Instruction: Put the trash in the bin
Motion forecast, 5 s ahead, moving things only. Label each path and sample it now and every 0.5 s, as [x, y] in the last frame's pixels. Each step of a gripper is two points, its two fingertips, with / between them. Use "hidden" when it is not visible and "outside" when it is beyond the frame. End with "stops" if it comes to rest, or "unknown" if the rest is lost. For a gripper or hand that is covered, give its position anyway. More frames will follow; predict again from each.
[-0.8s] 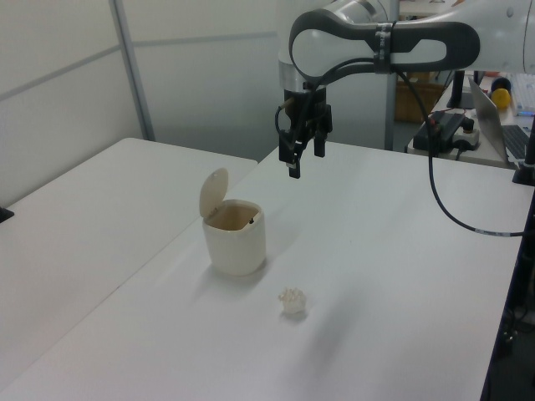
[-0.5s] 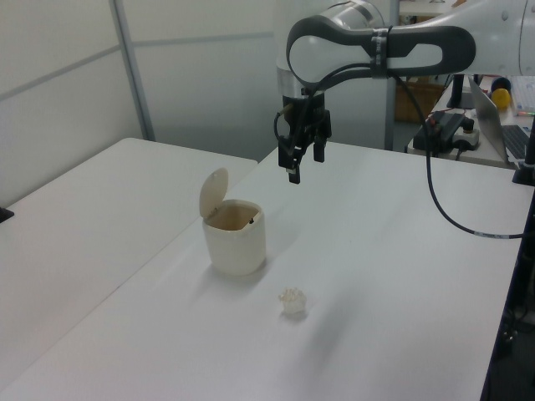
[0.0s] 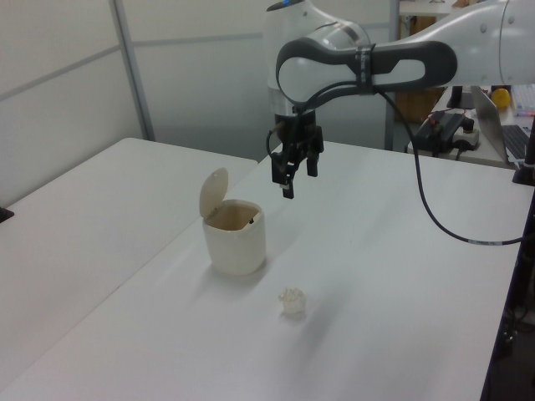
crumpled white paper ball: [293, 301] [293, 301] [293, 301] [293, 301] [293, 301] [294, 301] [288, 285] [276, 241] [256, 198] [235, 202] [236, 234]
gripper: [312, 177]/[290, 197] [300, 194]/[278, 216] [289, 231]/[271, 256] [290, 272]/[276, 300] [295, 285]/[283, 315] [300, 287]/[291, 315] [297, 292]/[292, 304] [281, 214]/[277, 217] [254, 196]/[247, 199] [237, 181]/[230, 183] [244, 177]/[222, 183]

